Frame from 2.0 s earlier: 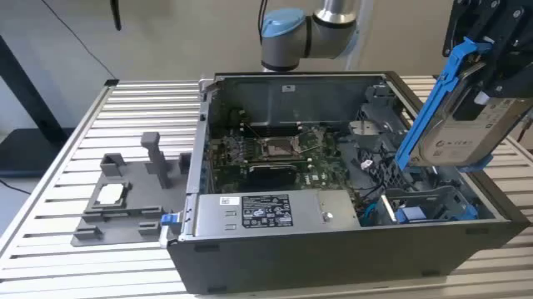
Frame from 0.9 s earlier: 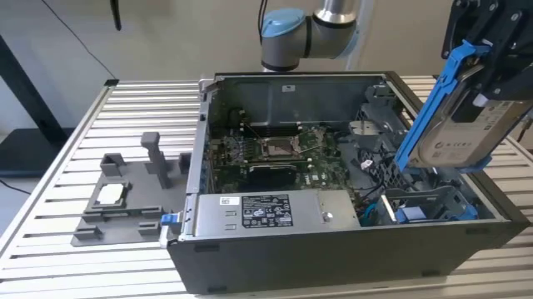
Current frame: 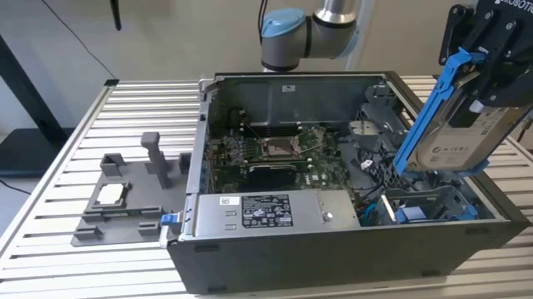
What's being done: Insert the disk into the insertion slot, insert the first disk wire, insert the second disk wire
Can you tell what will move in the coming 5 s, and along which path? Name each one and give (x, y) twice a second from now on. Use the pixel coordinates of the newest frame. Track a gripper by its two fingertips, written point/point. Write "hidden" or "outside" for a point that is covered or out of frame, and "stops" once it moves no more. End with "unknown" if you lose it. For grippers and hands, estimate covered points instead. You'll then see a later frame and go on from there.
hard disk in blue caddy: (467, 118) (466, 122) (464, 125) (463, 128) (462, 131) (461, 134) (460, 137) (459, 139) (459, 142) (458, 145) (458, 149)
gripper: (446, 111)/(458, 123) (445, 114)/(457, 126) (443, 117)/(455, 130) (441, 121)/(453, 133) (440, 124)/(451, 136) (440, 126)/(451, 139) (440, 129)/(451, 141) (439, 132)/(450, 144) (437, 135)/(449, 147) (437, 137)/(448, 150) (437, 140)/(448, 153)

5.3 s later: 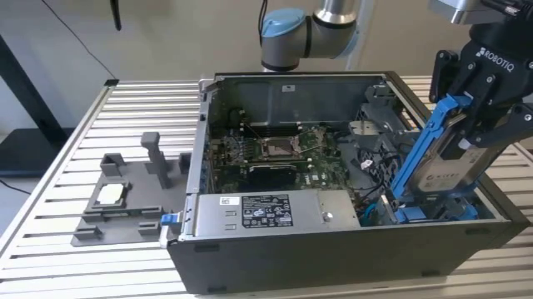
hard disk in blue caddy: (457, 151) (456, 154) (455, 157) (453, 160) (451, 163) (449, 167) (447, 171) (445, 176) (444, 179) (443, 181) (442, 184)
gripper: (437, 142)/(448, 155) (436, 145)/(447, 158) (434, 148)/(445, 161) (432, 151)/(443, 163) (431, 153)/(441, 166) (429, 156)/(439, 169) (426, 161)/(436, 173) (423, 165)/(433, 178) (420, 170)/(429, 183) stops

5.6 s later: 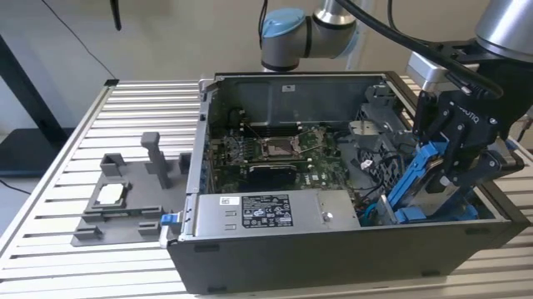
hard disk in blue caddy: (441, 187) (441, 187) (440, 186) (439, 185) (433, 195) (427, 204) (421, 214) (416, 223) stops
gripper: (418, 169)/(430, 186) (417, 167)/(432, 188) (419, 171)/(429, 185) (419, 172)/(428, 184) (419, 171)/(428, 184) (418, 169)/(430, 186) (417, 167)/(432, 187) (417, 166)/(432, 186) (420, 160)/(436, 180) (424, 157)/(440, 177) (425, 152)/(441, 171)

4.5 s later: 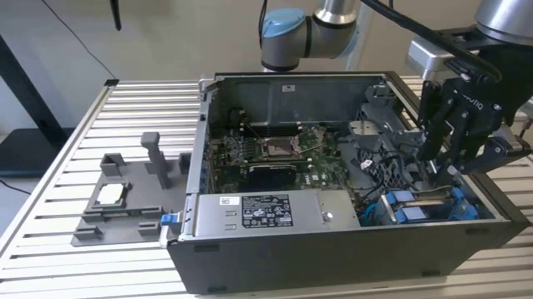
gripper: (424, 157)/(440, 177) (425, 152)/(441, 171) (427, 149)/(442, 167) (427, 149)/(442, 167) (427, 149)/(442, 167) (429, 149)/(444, 167) (433, 148)/(449, 166) stops

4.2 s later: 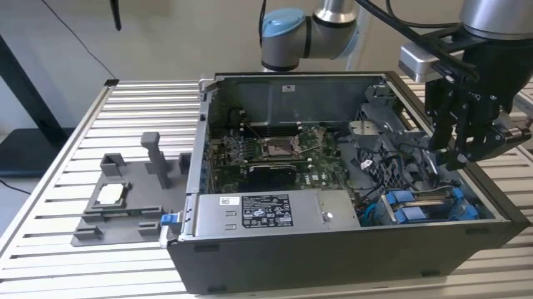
gripper: (435, 148)/(451, 166) (435, 148)/(451, 166) (437, 151)/(449, 164) (439, 154)/(446, 161) (439, 154)/(446, 162) (439, 154)/(446, 162) (439, 155)/(445, 162) (440, 156)/(443, 161) (440, 156)/(443, 161) (440, 158)/(444, 162) (443, 160)/(447, 165)

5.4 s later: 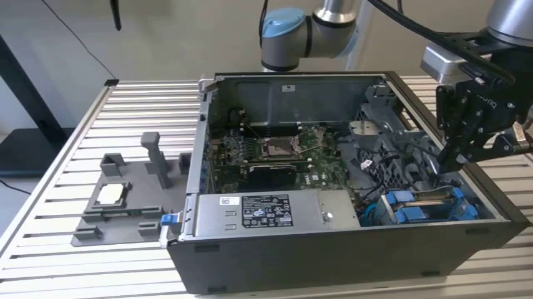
gripper: (444, 163)/(448, 167) (442, 165)/(446, 170) (440, 168)/(444, 173) (440, 170)/(444, 175) (440, 171)/(444, 176) (439, 173)/(443, 178) (439, 176)/(443, 181) (442, 178)/(445, 183) stops

